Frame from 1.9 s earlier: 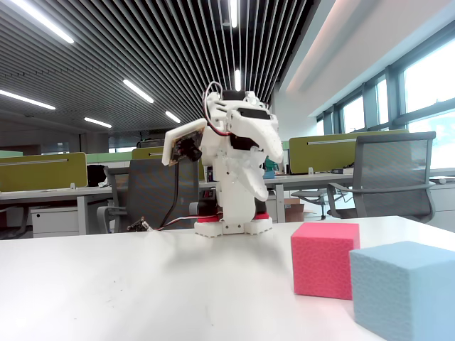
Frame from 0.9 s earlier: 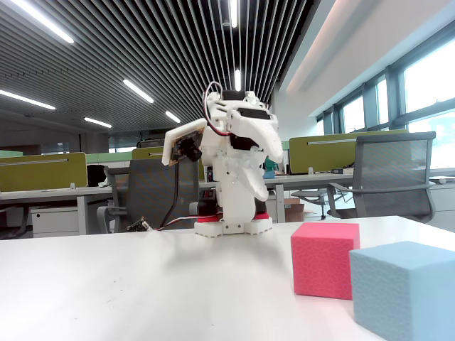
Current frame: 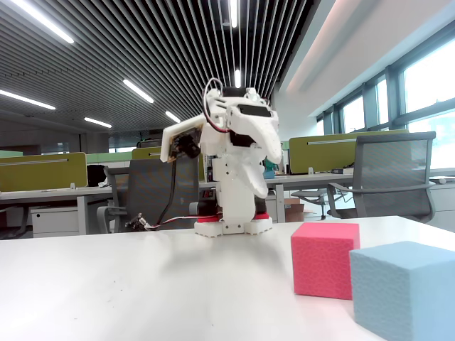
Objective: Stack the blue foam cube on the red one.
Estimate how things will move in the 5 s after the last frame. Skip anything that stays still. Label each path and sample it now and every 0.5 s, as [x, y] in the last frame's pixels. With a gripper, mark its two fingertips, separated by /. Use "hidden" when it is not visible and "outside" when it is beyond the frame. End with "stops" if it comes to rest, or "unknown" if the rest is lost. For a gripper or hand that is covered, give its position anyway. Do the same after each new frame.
blue foam cube: [411, 294] [411, 294] [411, 294] [411, 294] [412, 295] [414, 295] [402, 230] [348, 132] [307, 168] [304, 199] [304, 208]
white robot gripper: [277, 162]/[264, 197] [292, 50]/[274, 125] [382, 113]/[325, 173] [443, 185]/[362, 220] [454, 251]/[372, 256] [453, 274]/[375, 271] [431, 203]/[362, 214] [360, 101]/[315, 130] [312, 145]/[287, 163] [308, 179]/[285, 190] [311, 178]/[287, 191]

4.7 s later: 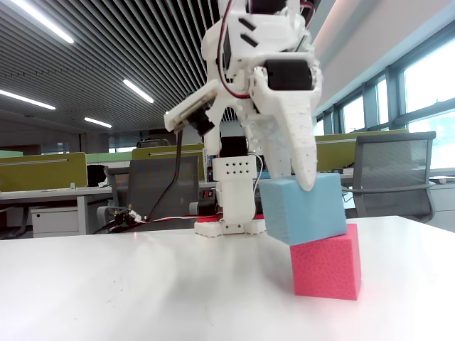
white robot gripper: [307, 189]/[284, 198] [314, 171]/[289, 186] [321, 153]/[294, 175] [303, 112]/[283, 142] [280, 120]/[269, 150] [267, 156]/[260, 184] [261, 168]/[257, 199] [260, 166]/[257, 200] stops

